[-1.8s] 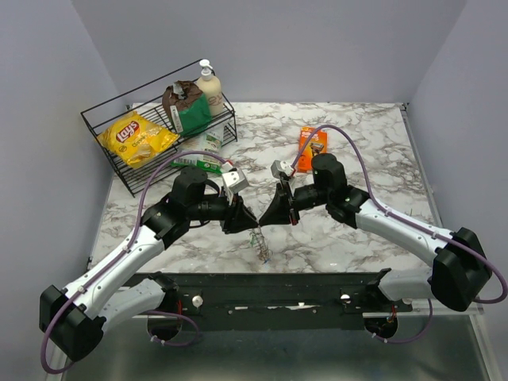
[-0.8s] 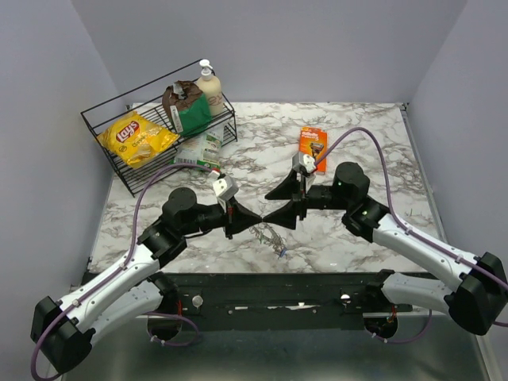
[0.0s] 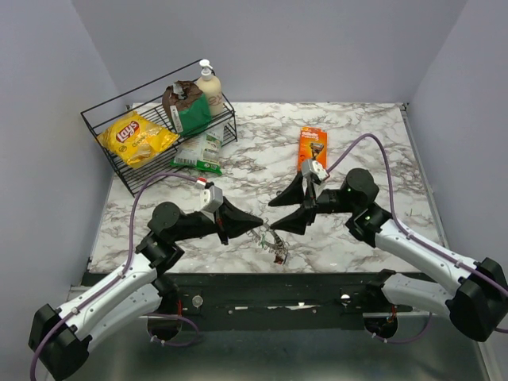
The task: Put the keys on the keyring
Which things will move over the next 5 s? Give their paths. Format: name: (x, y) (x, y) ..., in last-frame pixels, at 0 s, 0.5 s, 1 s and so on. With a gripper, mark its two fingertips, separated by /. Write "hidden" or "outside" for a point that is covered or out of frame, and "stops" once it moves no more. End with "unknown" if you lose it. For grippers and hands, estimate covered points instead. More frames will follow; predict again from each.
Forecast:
large metal keyring with tagged keys: (266, 236) (268, 236) (266, 236) (269, 239) (269, 240) (270, 238) (269, 236) (267, 232) (261, 228) (250, 225) (251, 225)
robot's left gripper: (263, 221)/(263, 221) (266, 221)/(266, 221) (266, 219)/(266, 219) (266, 212)/(268, 217) (263, 215)/(264, 220) (266, 218)/(266, 218) (267, 218)/(267, 218) (266, 218)/(266, 218) (258, 216)/(258, 216) (246, 211)/(246, 211) (245, 213)/(245, 213)
robot's right gripper: (271, 225)/(269, 204) (269, 224)/(267, 214) (268, 219)/(268, 219) (268, 220)/(268, 220) (268, 220)/(268, 220) (267, 219)/(267, 219) (268, 219)/(267, 218) (270, 222)/(268, 200) (269, 178)/(283, 165) (278, 179)/(294, 174) (281, 199)/(294, 192)

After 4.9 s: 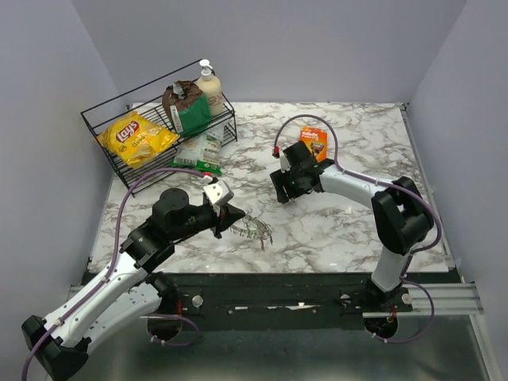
key with black tag: hidden (282, 195) (281, 196) (279, 198) (276, 198) (271, 202) (266, 206) (263, 210) (261, 216) stops
robot's right gripper: (280, 199)/(294, 192) (284, 200)/(295, 195) (287, 198)/(287, 198) (280, 200)/(280, 200) (275, 194)/(275, 194) (272, 194)/(272, 194) (268, 202)/(268, 202) (264, 206)/(264, 206) (261, 212)/(261, 212) (260, 215)/(260, 215) (258, 216)/(258, 216)

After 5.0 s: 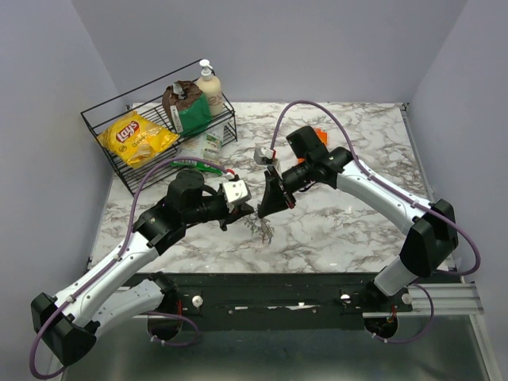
key with black tag: (258, 216) (258, 217) (258, 218) (259, 218) (259, 220) (261, 220) (264, 220) (266, 221) (267, 221) (266, 220) (264, 218)
robot's left gripper: (255, 210)/(255, 210) (253, 212)/(253, 212) (253, 214)/(253, 214) (251, 216)/(251, 216) (252, 215)/(252, 215) (254, 214)/(254, 214) (259, 215)/(259, 215) (260, 214)/(260, 214) (261, 214)/(261, 214) (260, 214)/(260, 214) (259, 198)/(262, 213)
robot's right gripper: (258, 216)/(258, 216) (257, 213)/(257, 213) (256, 211)/(256, 211) (256, 211)/(256, 211) (257, 214)/(256, 209) (265, 216)/(264, 195) (266, 213)/(263, 196) (267, 218)/(263, 206) (263, 215)/(262, 211) (263, 213)/(263, 213) (261, 209)/(261, 209)

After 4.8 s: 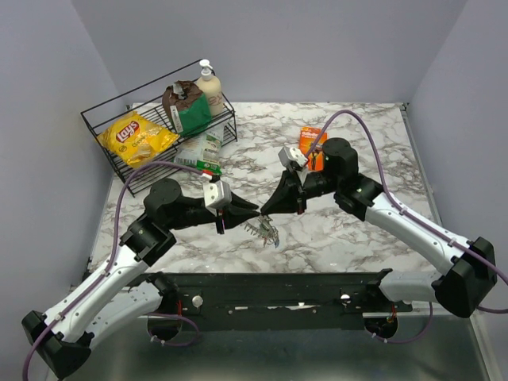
robot's left gripper: (259, 208)/(260, 213) (257, 191)/(261, 208) (260, 207)/(262, 216) (263, 206)/(263, 209) (263, 209)/(263, 211) (263, 209)/(263, 211) (263, 207)/(264, 213) (261, 205)/(263, 215) (260, 203)/(262, 217) (258, 201)/(261, 214) (262, 211)/(263, 216)

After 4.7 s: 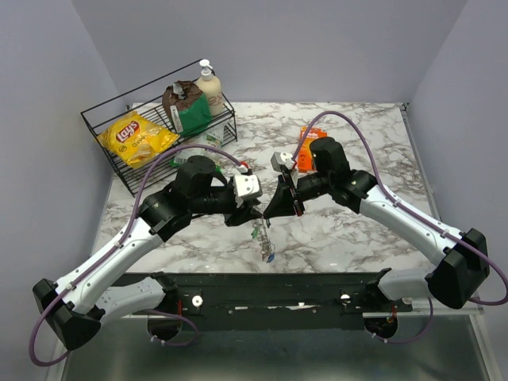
large metal keyring with tagged keys: (262, 233) (262, 231) (261, 229) (264, 225) (266, 222) (262, 220) (256, 215) (262, 217) stops
robot's left gripper: (261, 205)/(263, 215) (264, 214)/(264, 214) (261, 215)/(261, 215) (262, 211)/(262, 211) (263, 207)/(263, 207) stops
robot's right gripper: (263, 216)/(263, 216) (263, 215)/(263, 215) (264, 215)/(262, 207) (269, 206)/(268, 189) (268, 208)/(266, 201) (266, 206)/(266, 206) (264, 208)/(264, 208) (268, 214)/(265, 198) (274, 211)/(272, 194) (271, 210)/(268, 196) (269, 212)/(267, 201)

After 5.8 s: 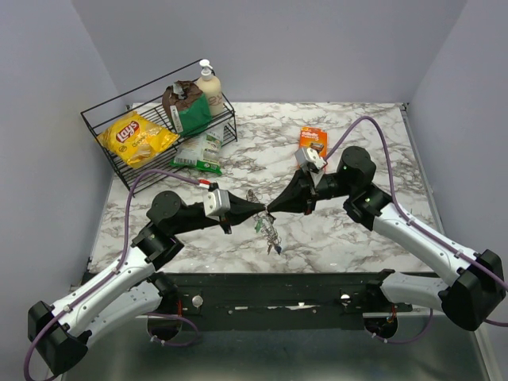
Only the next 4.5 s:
robot's left gripper: (266, 207)/(266, 207) (265, 204)/(266, 208) (262, 193)/(266, 211) (261, 194)/(265, 213) (266, 194)/(270, 208) (272, 196)/(273, 201) (273, 201)/(273, 201) (272, 207)/(272, 207) (269, 205)/(269, 205) (264, 201)/(264, 201)
robot's right gripper: (267, 208)/(267, 208) (266, 204)/(266, 204) (265, 200)/(265, 200) (270, 200)/(270, 200) (272, 202)/(272, 202) (273, 202)/(273, 202) (273, 203)/(273, 203) (272, 203)/(273, 196) (273, 198)/(276, 184) (275, 206)/(275, 191)

